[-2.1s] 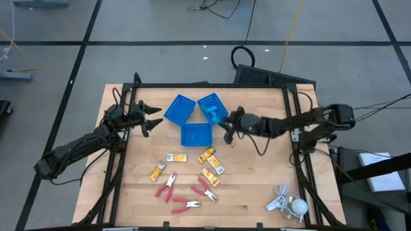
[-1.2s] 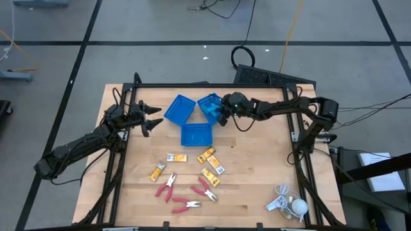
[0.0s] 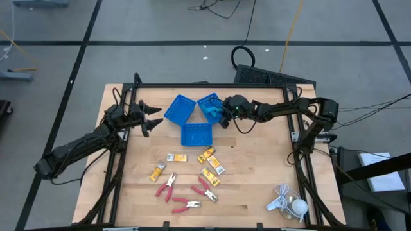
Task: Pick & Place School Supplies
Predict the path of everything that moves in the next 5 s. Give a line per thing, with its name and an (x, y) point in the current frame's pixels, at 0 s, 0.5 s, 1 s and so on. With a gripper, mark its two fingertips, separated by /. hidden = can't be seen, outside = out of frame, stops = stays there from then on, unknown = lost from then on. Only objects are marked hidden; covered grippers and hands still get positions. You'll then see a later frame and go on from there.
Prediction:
robot's right gripper: (218, 110)/(219, 108) (217, 110)/(219, 107) (216, 107)/(220, 102) (228, 113)/(231, 107) (248, 129)/(249, 122) (255, 132)/(257, 125) (258, 138)/(258, 131) (257, 140)/(256, 133) (257, 145)/(255, 137) stops

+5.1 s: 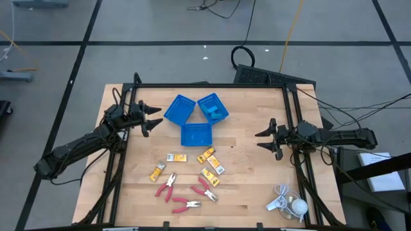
small yellow packet: (157, 171) (157, 171) (157, 171) (157, 171) (157, 171) hidden hidden hidden (166, 163) (186, 159) (194, 142)
robot's left gripper: (162, 110)/(163, 119) (162, 109)/(163, 118) (167, 116)/(166, 126) (163, 141)/(166, 152) (148, 168)/(157, 175) (146, 172)/(156, 178) (151, 174)/(159, 180) (155, 174)/(159, 177) (163, 166)/(166, 168) (187, 163)/(188, 168) (204, 147)/(205, 153)

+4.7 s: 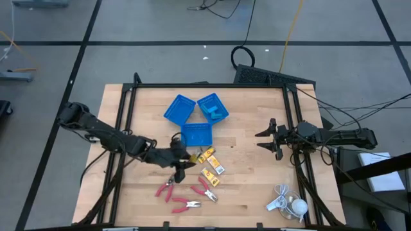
small yellow packet: (195, 157) (194, 131) (193, 105) (189, 89) (182, 90) (180, 93) hidden hidden hidden (185, 114) (185, 114)
robot's left gripper: (196, 158)/(197, 164) (207, 137)/(207, 143) (200, 102)/(203, 107) (188, 84)/(193, 88) (179, 88)/(184, 91) (179, 100)/(183, 102) (177, 106)/(181, 109) (177, 110)/(181, 112) (176, 109)/(183, 113) (181, 101)/(188, 107) (186, 113)/(189, 122)

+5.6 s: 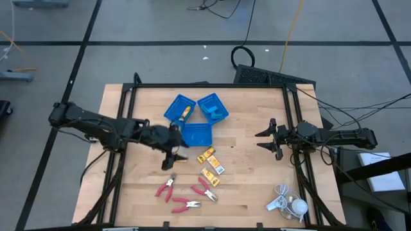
yellow packet with barcode: (177, 158) (177, 158) hidden hidden hidden hidden hidden hidden (184, 157) (195, 151) (201, 133)
robot's left gripper: (188, 147)/(187, 159) (174, 152)/(174, 163) (173, 152)/(173, 163) (171, 149)/(171, 160) (171, 153)/(171, 163) (171, 155)/(171, 165) (174, 157)/(175, 164) (175, 157)/(176, 164) (180, 156)/(180, 162) (194, 148)/(194, 155) (202, 130)/(203, 137)

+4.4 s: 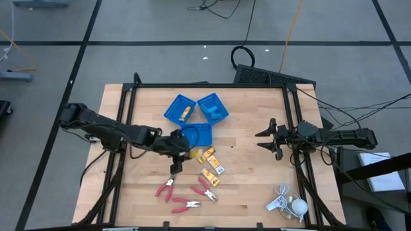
yellow packet with barcode: (193, 154) (201, 139) (199, 112) (184, 90) (171, 87) hidden hidden hidden hidden hidden hidden
robot's left gripper: (191, 152)/(191, 158) (201, 134)/(202, 141) (198, 108)/(201, 114) (178, 88)/(183, 92) (166, 91)/(172, 93) (173, 101)/(178, 103) (174, 106)/(179, 107) (175, 109)/(179, 111) (174, 109)/(180, 111) (174, 110)/(182, 114) (175, 104)/(183, 108)

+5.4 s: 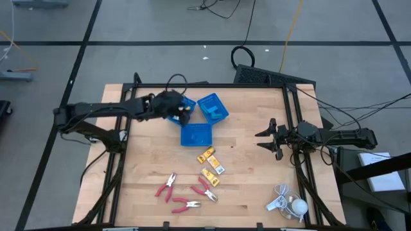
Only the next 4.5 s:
yellow packet with barcode: (216, 165) (216, 165) (216, 165) (216, 165) (216, 165) (216, 165) (216, 165) (217, 163) (223, 158) (222, 142)
robot's left gripper: (185, 105)/(191, 111) (191, 125)/(192, 136) (189, 140)/(188, 151) (181, 137)/(181, 146) (181, 135)/(181, 144) (181, 135)/(181, 144) (181, 135)/(181, 144) (181, 135)/(181, 143) (181, 133)/(182, 141) (193, 130)/(195, 135)
robot's right gripper: (256, 145)/(255, 138) (256, 145)/(255, 138) (257, 143)/(255, 136) (259, 134)/(258, 128) (247, 142)/(246, 133) (219, 169)/(221, 157) (215, 171)/(220, 161) (224, 170)/(227, 162) (227, 162)/(228, 156) (223, 143)/(225, 136)

